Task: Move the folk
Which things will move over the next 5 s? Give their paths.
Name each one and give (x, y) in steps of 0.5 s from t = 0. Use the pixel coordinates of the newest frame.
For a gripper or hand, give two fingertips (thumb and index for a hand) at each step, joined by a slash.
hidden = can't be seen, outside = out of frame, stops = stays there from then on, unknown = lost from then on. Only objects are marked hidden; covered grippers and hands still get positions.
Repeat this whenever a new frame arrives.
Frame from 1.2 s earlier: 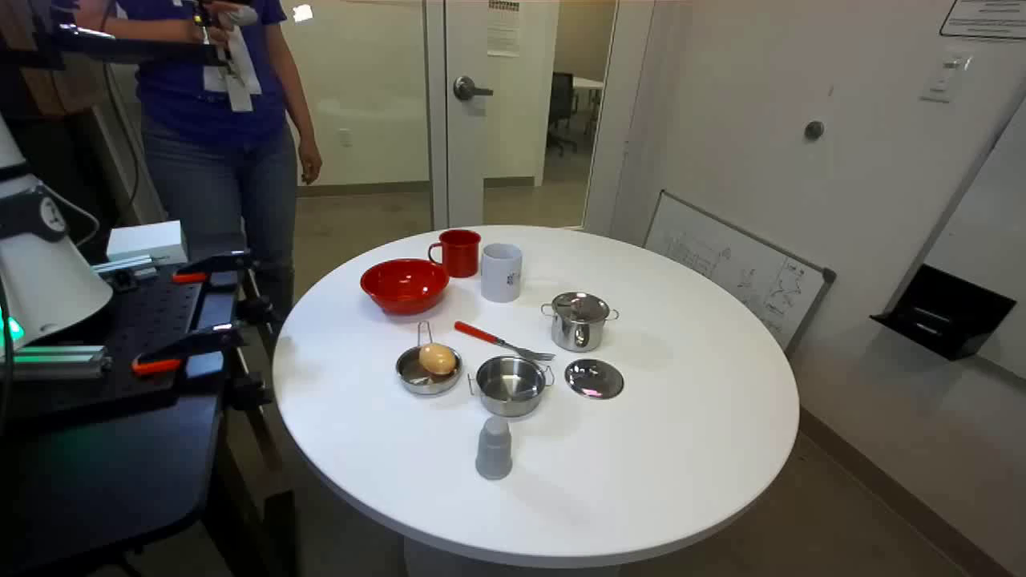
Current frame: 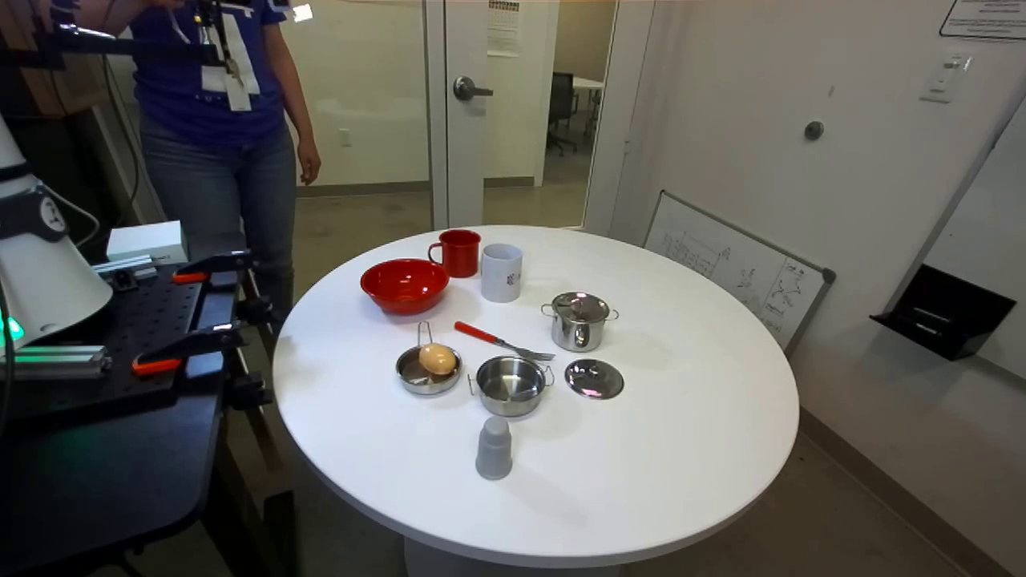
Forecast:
human hand on the left: (173, 0)/(186, 3) (228, 34)/(243, 37) (284, 67)/(300, 71) (227, 37)/(243, 39) (171, 6)/(186, 7) (188, 18)/(205, 20) (194, 44)/(212, 53) (192, 59)/(209, 70) (182, 59)/(198, 70) (174, 58)/(190, 71) (168, 54)/(184, 69)
gripper: (286, 12)/outside (347, 102)/(353, 87) (382, 193)/(395, 180) (393, 206)/(405, 193) (411, 217)/(419, 201) (452, 262)/(453, 237) (471, 299)/(476, 270) (475, 327)/(485, 299) (470, 334)/(485, 308) (466, 342)/(481, 323) (474, 336)/(479, 331)

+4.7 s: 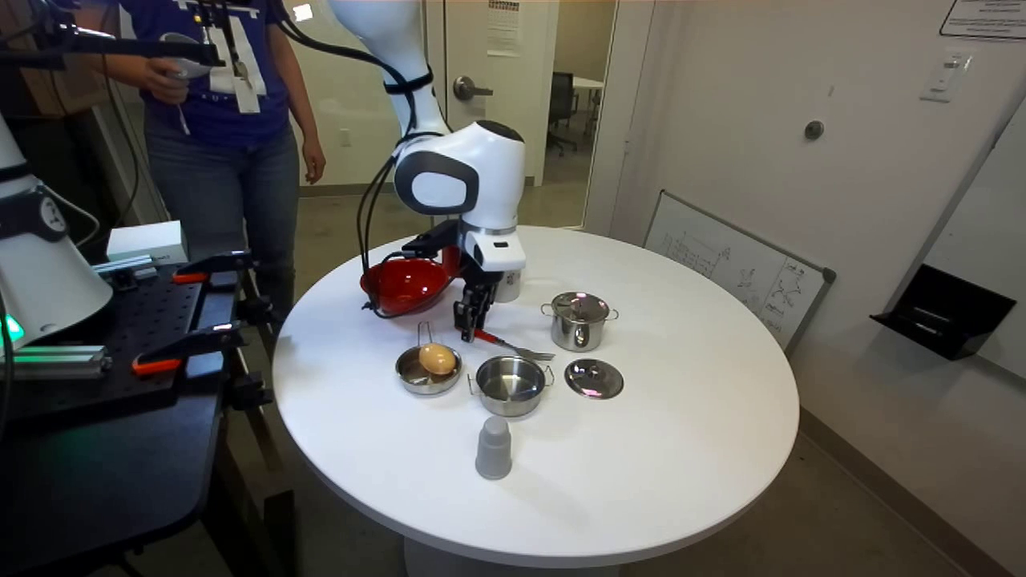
red-handled fork: (502, 341) (505, 340) (508, 341) (516, 301) (522, 250) (511, 243) (503, 275) (509, 296) (513, 309) stops
human hand on the left: (173, 58)/(189, 71) (162, 49)/(178, 64) (135, 10)/(151, 20) (149, 0)/(167, 3) (193, 0)/(209, 6) (227, 8)/(246, 15) (234, 34)/(255, 41) (234, 51)/(256, 57) (231, 60)/(253, 68) (217, 46)/(237, 52) (170, 5)/(186, 9)
gripper: (468, 341)/(479, 329) (475, 336)/(479, 331) (476, 339)/(481, 334) (486, 306)/(490, 301) (493, 259)/(492, 255) (492, 252)/(488, 248) (489, 286)/(483, 282) (497, 305)/(491, 300) (496, 321)/(491, 316) (501, 328)/(490, 315) (518, 327)/(498, 303)

